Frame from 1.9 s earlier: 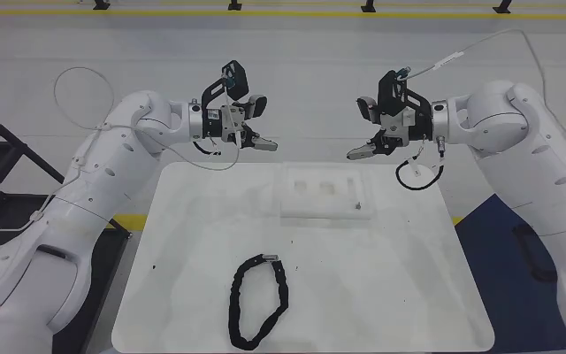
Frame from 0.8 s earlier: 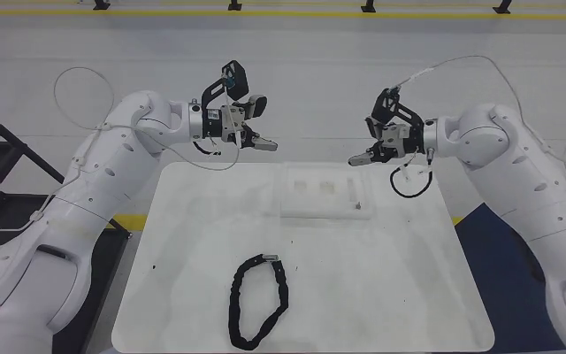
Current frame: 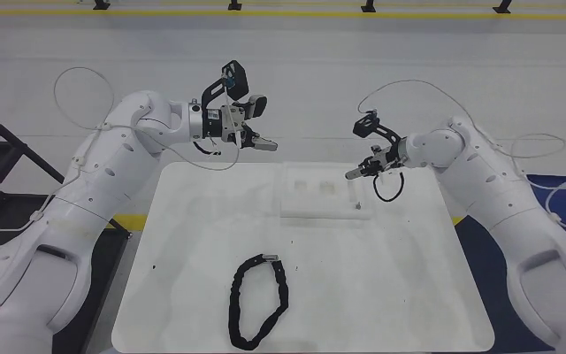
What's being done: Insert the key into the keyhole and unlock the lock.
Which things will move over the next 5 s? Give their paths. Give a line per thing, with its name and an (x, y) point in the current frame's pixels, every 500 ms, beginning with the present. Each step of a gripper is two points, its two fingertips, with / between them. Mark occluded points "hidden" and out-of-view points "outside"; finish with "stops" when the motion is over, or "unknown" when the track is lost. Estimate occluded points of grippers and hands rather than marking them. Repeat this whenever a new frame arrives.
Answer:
small silver key: (358, 206) (358, 206) (358, 206) (358, 206) (358, 206) (358, 206) hidden hidden hidden hidden (337, 207)
robot's right gripper: (346, 177)/(372, 156) (340, 186)/(371, 179) (332, 192)/(367, 195) (330, 195)/(367, 199) (332, 197)/(370, 197) (333, 206)/(372, 203) (345, 207)/(363, 206) (354, 208)/(360, 208) (357, 206)/(358, 206) (354, 199)/(355, 199) (342, 206)/(343, 206)

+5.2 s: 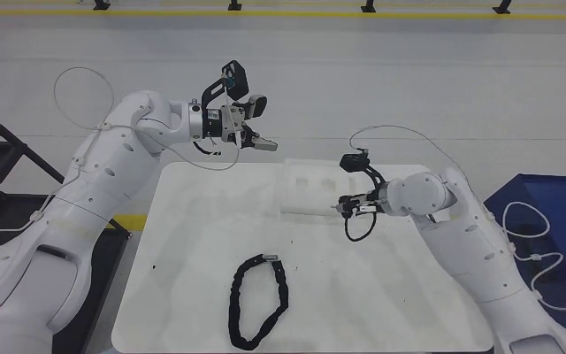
robot's left gripper: (264, 102)/(276, 148) (264, 102)/(276, 148) (264, 102)/(276, 148) (260, 121)/(271, 165) (261, 171)/(267, 212) (260, 196)/(264, 235) (259, 199)/(263, 238) (267, 197)/(271, 239) (264, 220)/(258, 267) (267, 230)/(260, 277) (270, 243)/(262, 280)
robot's right gripper: (336, 208)/(337, 208) (341, 208)/(342, 207) (347, 202)/(347, 202) stops

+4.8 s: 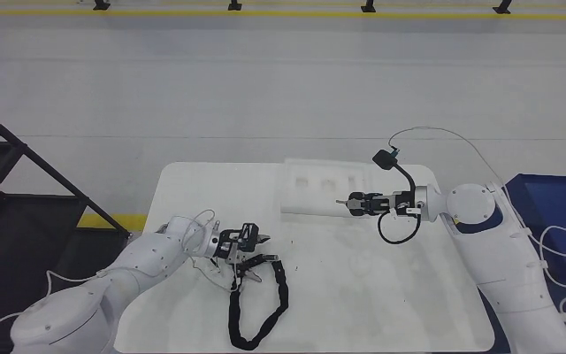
small silver key: (344, 203) (344, 203) (344, 203) (341, 210) (347, 218) (350, 218) (350, 218) (351, 225) (352, 224) (351, 222) (351, 220)
black sleeved chain lock: (258, 301) (260, 291) (263, 281) (272, 260) (298, 237) (310, 241) (314, 234) (315, 233) (319, 236) (321, 237) (323, 236)
robot's left gripper: (268, 235)/(259, 282) (269, 258)/(268, 262) (279, 243)/(278, 244) (286, 221)/(286, 223) (310, 212)/(309, 214) (326, 213)/(326, 215) (326, 214)/(326, 216) (328, 210)/(328, 212) (335, 211)/(335, 213) stops
robot's right gripper: (345, 204)/(345, 204) (345, 204)/(345, 204) (345, 204)/(345, 204) (341, 211)/(342, 211) (348, 220)/(348, 220) (353, 220)/(354, 219) (353, 220)/(354, 219) (351, 229)/(351, 228) (352, 225)/(353, 225) stops

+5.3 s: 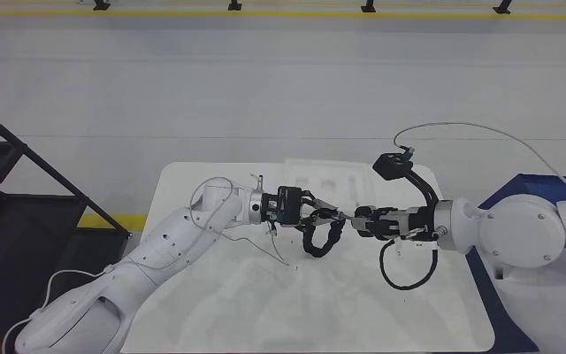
small silver key: (351, 219) (349, 219) (347, 219) (345, 220) (345, 215) (346, 209) (345, 204) (342, 201) (344, 200) (341, 202) (342, 209)
black sleeved chain lock: (324, 235) (323, 235) (323, 235) (323, 237) (322, 237) (320, 236) (317, 233) (311, 228) (318, 235) stops
robot's left gripper: (338, 211)/(337, 213) (337, 211)/(337, 213) (338, 214)/(338, 216) (339, 216)/(339, 218) (338, 217)/(337, 219) (331, 210)/(331, 212) (330, 207)/(329, 209) (326, 205)/(326, 206) (331, 203)/(331, 205) (334, 206)/(334, 208) (332, 210)/(332, 212)
robot's right gripper: (351, 221)/(351, 221) (350, 221)/(351, 221) (348, 221)/(349, 221) (345, 220)/(346, 219) (331, 221)/(356, 213) (343, 246)/(370, 200) (350, 256)/(366, 200) (350, 257)/(365, 195) (344, 263)/(355, 193) (338, 263)/(347, 194) (348, 254)/(355, 184)

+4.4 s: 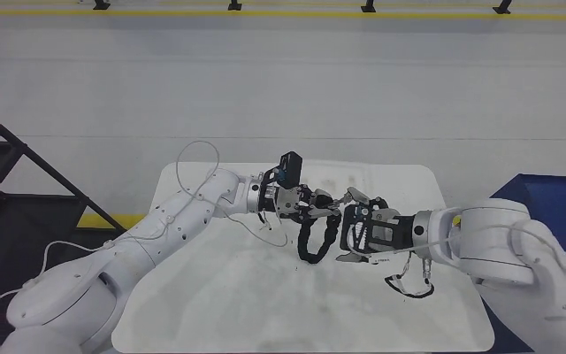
small silver key: (341, 201) (342, 208) (343, 215) (343, 220) (341, 221) (340, 222) (339, 221) (332, 233) (320, 259) (314, 273) (313, 276)
black sleeved chain lock: (319, 233) (319, 234) (319, 236) (318, 237) (317, 238) (320, 248) (320, 257) (314, 262) (310, 266) stops
robot's left gripper: (333, 205)/(333, 207) (332, 208)/(332, 210) (333, 220)/(333, 222) (334, 223)/(334, 224) (333, 223)/(333, 224) (333, 222)/(333, 223) (329, 219)/(329, 221) (318, 229)/(317, 231) (305, 256)/(304, 257) (307, 241)/(296, 280) (304, 175)/(297, 227)
robot's right gripper: (339, 263)/(348, 194) (346, 255)/(354, 185) (349, 242)/(352, 195) (346, 222)/(346, 214) (342, 220)/(342, 219) (338, 221)/(338, 221) (336, 231)/(344, 208) (350, 235)/(369, 183) (354, 235)/(371, 183) (354, 236)/(367, 185) (363, 213)/(370, 163)

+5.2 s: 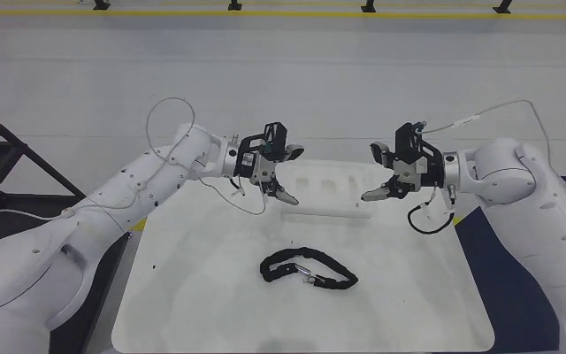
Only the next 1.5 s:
robot's left gripper: (302, 149)/(296, 205) (290, 109)/(293, 164) (287, 102)/(292, 155) (287, 102)/(292, 155)
robot's right gripper: (363, 200)/(368, 151) (360, 181)/(366, 133) stops

